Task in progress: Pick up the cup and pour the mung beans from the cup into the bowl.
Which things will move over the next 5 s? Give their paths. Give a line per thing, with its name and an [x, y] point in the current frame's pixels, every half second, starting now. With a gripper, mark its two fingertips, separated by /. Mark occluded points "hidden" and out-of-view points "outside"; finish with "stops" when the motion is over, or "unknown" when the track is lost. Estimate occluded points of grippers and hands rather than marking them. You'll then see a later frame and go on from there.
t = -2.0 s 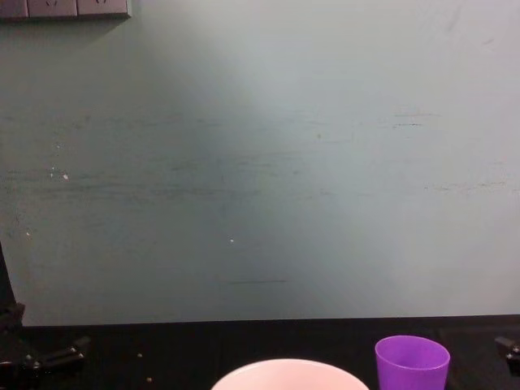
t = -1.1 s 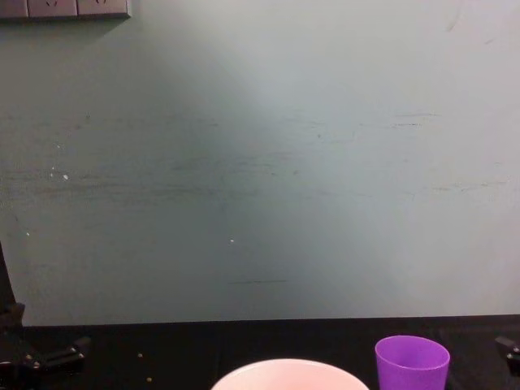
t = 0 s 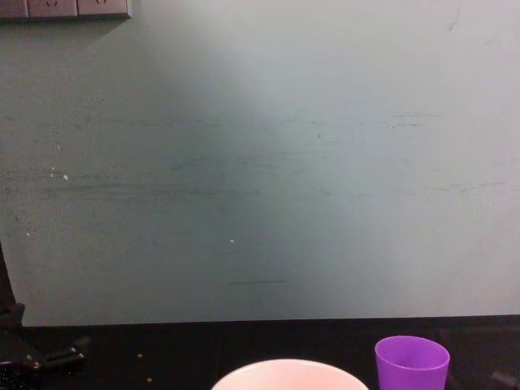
purple plastic cup: [411, 383] [411, 383] [411, 383] [411, 383] [410, 382] [411, 382] [422, 360] [454, 277] [472, 218] [477, 203] [483, 188]
right gripper: [448, 388]/[496, 377] [432, 388]/[482, 366] [392, 388]/[443, 360] [372, 378]/[425, 345] [370, 375]/[422, 344] [374, 373]/[421, 345] [384, 347]/[431, 323] [411, 256]/[460, 241] [427, 196]/[477, 186] [433, 180]/[483, 171] [438, 163]/[488, 156]

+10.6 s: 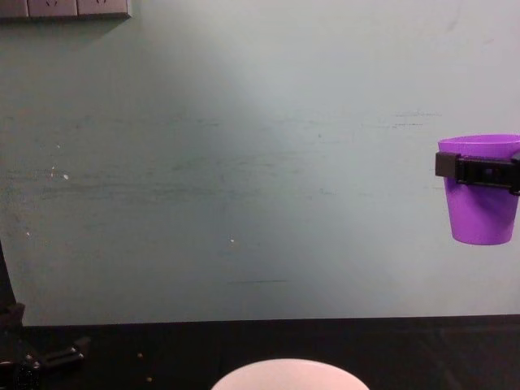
purple plastic cup: [483, 188] [483, 188] [483, 188] [483, 188] [483, 188] [483, 188] [483, 188] [483, 188] [477, 186] [451, 200] [405, 243]
right gripper: [438, 164]/[488, 157] [438, 164]/[488, 157] [438, 164]/[488, 157] [438, 164]/[488, 157] [438, 164]/[488, 157] [438, 164]/[488, 157] [438, 164]/[488, 157] [438, 164]/[488, 157] [433, 163]/[483, 155] [407, 186]/[453, 167] [361, 247]/[398, 204]

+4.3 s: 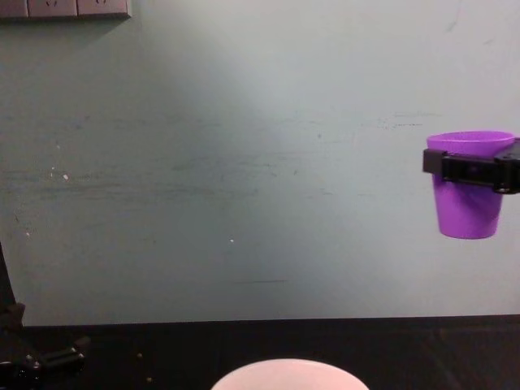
purple plastic cup: [469, 183] [423, 226] [384, 263] [369, 278] [358, 293] [352, 302] [349, 303] [347, 298] [343, 292] [339, 288] [334, 290]
mung beans: hidden hidden hidden hidden [356, 314] [349, 318] [337, 326] [330, 332] [324, 335] [320, 336] hidden
right gripper: [425, 161]/[475, 153] [379, 223]/[420, 189] [341, 278]/[371, 222] [333, 305]/[345, 238] [331, 324]/[326, 256] [333, 332]/[314, 266] [332, 336]/[307, 270] [330, 334]/[303, 270] [329, 329]/[299, 267] [327, 328]/[294, 268] [323, 332]/[287, 274]

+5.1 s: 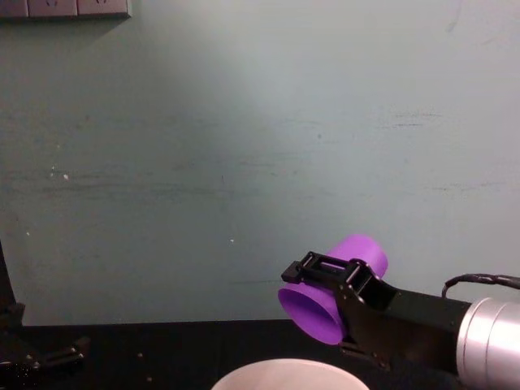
purple plastic cup: [332, 290] [346, 282] [379, 278] [406, 285] [412, 319] [415, 348] [429, 357] [443, 358] [449, 374] [445, 382] [441, 388]
right gripper: [322, 333]/[285, 276] [333, 324]/[303, 260] [351, 305]/[356, 241] [366, 300]/[398, 237] [373, 330]/[407, 272] [376, 359]/[411, 301] [391, 361]/[427, 313] [405, 350]/[447, 318] [413, 362]/[458, 336] [409, 372]/[454, 344] [404, 380]/[448, 349]

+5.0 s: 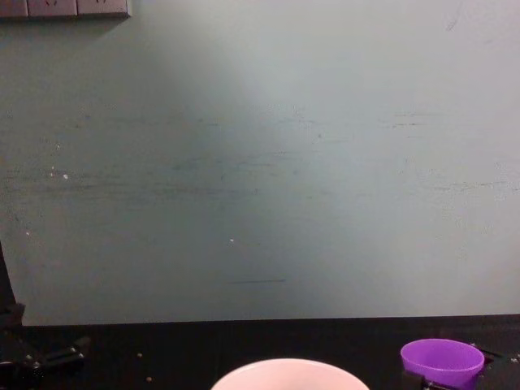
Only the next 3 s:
right gripper: [404, 380]/[448, 350] [403, 374]/[444, 335] [448, 288]/[499, 264] [492, 282]/[516, 260] [502, 285]/[518, 263] stops

